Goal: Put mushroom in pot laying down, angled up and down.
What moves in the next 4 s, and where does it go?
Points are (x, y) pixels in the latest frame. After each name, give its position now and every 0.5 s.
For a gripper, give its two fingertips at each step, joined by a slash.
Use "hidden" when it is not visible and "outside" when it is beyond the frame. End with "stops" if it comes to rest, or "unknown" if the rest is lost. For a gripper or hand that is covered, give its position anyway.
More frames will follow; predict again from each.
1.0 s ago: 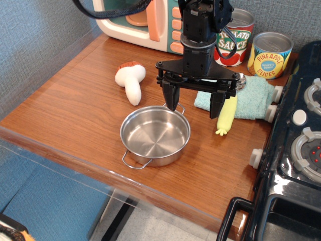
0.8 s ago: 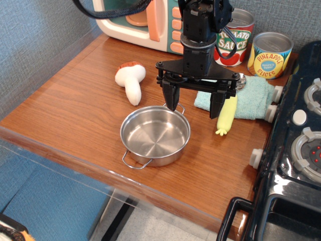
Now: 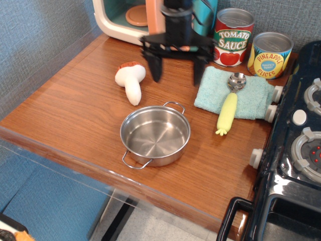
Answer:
white plush mushroom with brown cap: (131, 80) (131, 80) (131, 80) (135, 72) (142, 52) (154, 77) (164, 101) (159, 130) (159, 130)
black robot gripper: (156, 81)/(197, 85) (125, 85)/(161, 86) (118, 98)/(152, 98) (128, 90)/(147, 90) (135, 73)/(151, 74) (144, 98)/(162, 100) (151, 122)/(172, 127) (143, 116)/(182, 126) (143, 98)/(183, 107)

